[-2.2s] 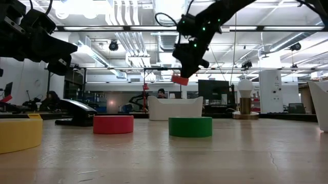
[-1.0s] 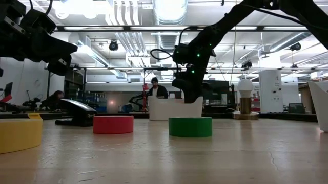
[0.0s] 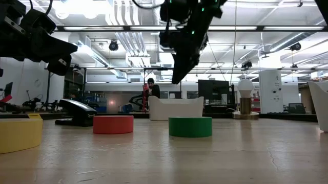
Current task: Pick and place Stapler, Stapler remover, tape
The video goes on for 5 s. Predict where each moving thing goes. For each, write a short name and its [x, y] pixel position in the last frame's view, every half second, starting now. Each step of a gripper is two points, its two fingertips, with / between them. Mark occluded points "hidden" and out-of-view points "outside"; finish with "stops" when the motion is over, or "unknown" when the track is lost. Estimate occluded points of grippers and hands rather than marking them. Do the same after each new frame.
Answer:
green tape roll: [190, 127] [190, 127] [190, 127] [190, 127] [193, 127] [179, 106] [171, 84] [177, 81] [184, 91] [187, 100] [188, 106]
robot's right gripper: [174, 83]/[175, 84] [180, 70]/[176, 71] [188, 95]/[183, 95] [187, 121]/[183, 119] [188, 127]/[185, 125] [174, 108]/[173, 108] [168, 83]/[168, 83] [176, 79]/[176, 79] [185, 89]/[186, 89] [187, 101]/[188, 100] [187, 108]/[189, 107]

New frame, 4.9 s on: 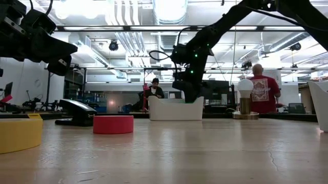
robot's right gripper: [187, 106]/[188, 106] [187, 106]/[190, 105] [182, 89]/[186, 88] [161, 74]/[163, 75] [136, 55]/[138, 59] [124, 91]/[129, 93] [117, 102]/[124, 104] [117, 106]/[124, 108] [119, 115]/[127, 116] [122, 121]/[130, 123] [127, 124]/[130, 125]

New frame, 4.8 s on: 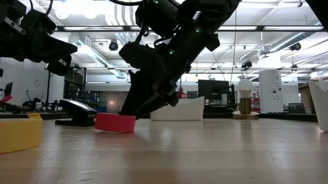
red tape roll: [115, 123] [120, 118] [135, 106] [160, 78] hidden hidden hidden hidden hidden hidden hidden
robot's right gripper: [124, 122]/[131, 124] [129, 126]/[130, 126] [140, 112]/[140, 112] [164, 69]/[165, 70] [174, 82]/[174, 82] [173, 106]/[173, 106] [170, 105]/[174, 104] [164, 69]/[167, 70] [158, 41]/[158, 41] [183, 9]/[183, 9] [223, 20]/[223, 20]

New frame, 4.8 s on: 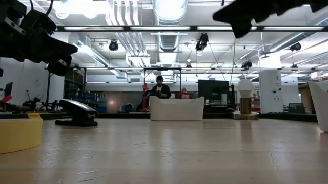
yellow tape roll: [14, 135] [14, 135] [14, 135] [14, 135] [14, 135] [14, 135] [14, 135] [14, 135] [14, 135] [11, 135] [69, 102]
robot's left gripper: [74, 52]/[74, 52] [74, 52]/[74, 52] [74, 52]/[74, 52] [83, 34]/[83, 33] [82, 18]/[81, 16] [102, 25]/[98, 11] [96, 46]/[88, 35] [73, 66]/[56, 56] [40, 109]/[20, 106] [42, 126]/[24, 126] [88, 101]/[85, 100]
robot's right gripper: [212, 17]/[212, 17] [242, 28]/[242, 28] [259, 43]/[259, 43] [260, 45]/[260, 45] [259, 49]/[259, 49] [265, 55]/[265, 55] [266, 60]/[266, 60] stops

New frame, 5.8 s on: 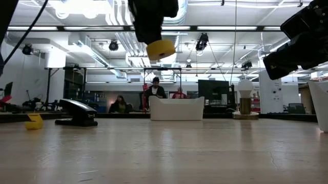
yellow tape roll: [161, 50] [166, 64] [171, 87] [171, 103] hidden hidden hidden hidden hidden hidden hidden
robot's left gripper: [158, 51]/[158, 50] [159, 61]/[160, 60] [165, 82]/[167, 82] [165, 99]/[167, 99] [162, 101]/[166, 100] [167, 85]/[172, 83] [143, 60]/[144, 58] [98, 65]/[94, 62] [44, 84]/[38, 85] [51, 101]/[36, 102] [52, 110]/[35, 111]
robot's right gripper: [266, 61]/[266, 61] [266, 61]/[266, 61] [266, 63]/[266, 63] [267, 64]/[267, 64] [267, 64]/[267, 64] [267, 64]/[267, 64] [269, 71]/[269, 71] stops

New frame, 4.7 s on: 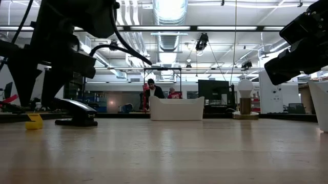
yellow staple remover: [34, 122] [35, 122] [37, 122] [29, 115] [12, 101] hidden hidden hidden hidden hidden hidden
robot's left gripper: [49, 103]/[32, 103] [50, 114]/[33, 115] [49, 121]/[36, 123] [44, 121]/[37, 123] [5, 94]/outside outside outside outside outside outside outside
robot's right gripper: [268, 69]/[268, 69] [268, 69]/[268, 69] [266, 69]/[266, 69] [266, 69]/[266, 69] [263, 66]/[263, 66] [262, 64]/[262, 64] stops

